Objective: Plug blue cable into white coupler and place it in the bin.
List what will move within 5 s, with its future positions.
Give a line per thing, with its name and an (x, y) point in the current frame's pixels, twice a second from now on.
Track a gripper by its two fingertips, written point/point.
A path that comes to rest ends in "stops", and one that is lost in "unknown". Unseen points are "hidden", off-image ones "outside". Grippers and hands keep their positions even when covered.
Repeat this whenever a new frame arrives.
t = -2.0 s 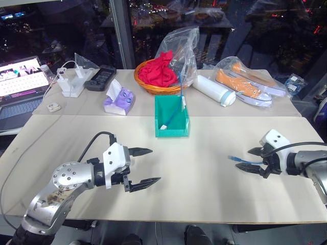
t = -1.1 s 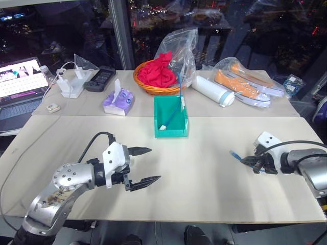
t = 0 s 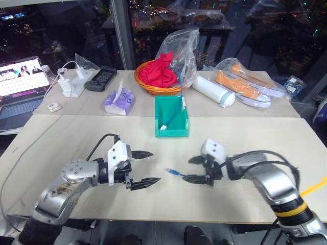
blue network cable: (199, 173) (199, 173) (199, 173) (198, 163) (199, 139) (201, 118) (211, 117) (213, 117) (213, 118) (212, 118) (226, 112)
left gripper: (153, 155)/(160, 179) (170, 161)/(172, 182) (175, 167)/(175, 178) (176, 168)/(176, 172) (179, 149)/(180, 153) (182, 134)/(184, 137) (186, 134)/(188, 140) (188, 133)/(190, 139) (189, 133)/(191, 140) (188, 133)/(191, 141) (172, 124)/(179, 134)
right gripper: (188, 162)/(181, 178) (208, 148)/(198, 164) (213, 145)/(200, 161) (213, 145)/(201, 159) (212, 149)/(205, 155) (209, 142)/(206, 142) (192, 134)/(188, 134) (191, 133)/(188, 133) (193, 133)/(190, 133) (192, 133)/(189, 133) (203, 127)/(200, 127)

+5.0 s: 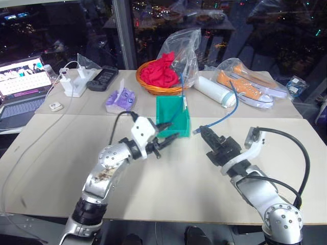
blue network cable: (226, 112) (211, 112) (200, 117) (199, 114) (199, 112) (198, 111) (196, 114) (196, 119) (189, 123) (189, 127) (189, 130)
white coupler: hidden hidden (130, 160) (130, 160) (130, 159) (141, 157) (164, 157) (177, 162) (181, 167) stops
left gripper: (172, 124)/(179, 134) (132, 142)/(143, 146) (118, 159)/(140, 162) (121, 159)/(137, 162) (125, 159)/(135, 161) (138, 157)/(145, 160) (162, 157)/(167, 162) (175, 160)/(180, 166) (180, 164)/(184, 171) stops
right gripper: (203, 127)/(200, 127) (192, 131)/(189, 132) (184, 137)/(182, 138) (184, 135)/(182, 135) (184, 132)/(181, 133) (183, 132)/(180, 133) (184, 138)/(181, 139) (187, 147)/(185, 148) (183, 152)/(180, 153) (185, 155)/(183, 156) (186, 157)/(183, 159)

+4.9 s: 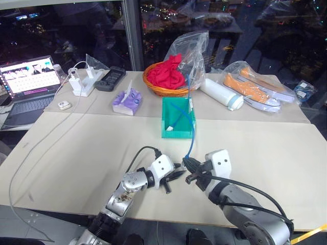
blue network cable: (189, 130) (189, 130) (186, 131) (179, 133) (172, 137) (166, 141) (162, 142) (159, 145) (158, 150) (158, 155) (180, 150)
white coupler: (181, 167) (181, 168) (181, 168) (179, 169) (177, 171) (176, 174) (173, 175) (171, 177) (172, 179) (172, 181) (180, 171)
green plastic bin: (178, 118) (178, 118) (177, 119) (176, 120) (173, 122) (172, 125) (170, 125) (168, 128) (168, 129) (168, 131) (175, 125)
left gripper: (181, 165)/(186, 170) (181, 165)/(186, 171) (180, 166)/(185, 172) (179, 167)/(184, 173) (177, 169)/(182, 175) (175, 171)/(181, 178) (173, 173)/(178, 179) (171, 175)/(176, 180) (171, 177)/(177, 182) (171, 179)/(177, 185) (175, 171)/(181, 177)
right gripper: (185, 157)/(183, 159) (186, 158)/(183, 159) (186, 158)/(183, 159) (184, 160)/(181, 161) (181, 162)/(178, 164) (179, 164)/(176, 166) (176, 165)/(173, 167) (173, 166)/(170, 168) (173, 168)/(170, 170) (173, 170)/(170, 171) (193, 171)/(190, 173)

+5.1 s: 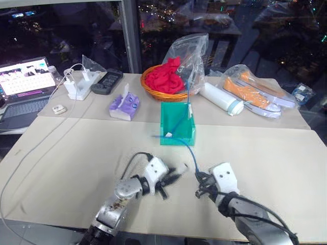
blue network cable: (185, 149) (185, 148) (196, 127) (208, 125) (215, 130) (215, 134) (213, 134) (211, 135) (211, 136) (209, 133) (208, 132)
white coupler: (182, 169) (177, 162) (187, 166) (192, 167) (192, 165) (193, 163) (192, 163) stops
left gripper: (176, 169)/(181, 175) (172, 162)/(177, 168) (182, 166)/(186, 172) (187, 166)/(192, 172) (187, 165)/(191, 171) (188, 163)/(193, 169) stops
right gripper: (198, 171)/(195, 173) (198, 168)/(195, 169) (193, 150)/(191, 151) (201, 145)/(198, 146) (207, 147)/(204, 148) (206, 151)/(203, 152) (204, 151)/(201, 152) (203, 152)/(200, 153) (203, 152)/(200, 153) (201, 151)/(198, 152) (200, 150)/(197, 151)

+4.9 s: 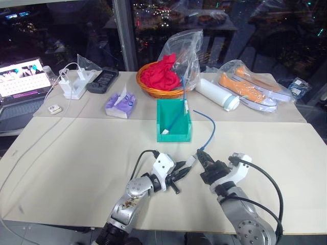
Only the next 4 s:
blue network cable: (207, 132) (209, 134) (201, 132) (198, 133) (196, 126) (195, 119) (191, 100) (180, 102) (170, 105)
white coupler: (191, 161) (192, 163) (192, 166) (192, 167) (191, 161) (190, 155) (183, 134) (177, 133) (171, 132)
left gripper: (186, 162)/(192, 166) (187, 164)/(193, 169) (188, 167)/(194, 172) (188, 167)/(194, 173) (181, 154)/(190, 163) (175, 141)/(187, 153) (152, 142)/(165, 153) (130, 135)/(146, 143) (108, 127)/(127, 133)
right gripper: (200, 150)/(197, 151) (200, 153)/(197, 154) (197, 157)/(194, 158) (195, 158)/(192, 159) (195, 151)/(192, 153) (195, 145)/(192, 147) (200, 120)/(193, 123) (211, 114)/(198, 120) (222, 108)/(203, 118)

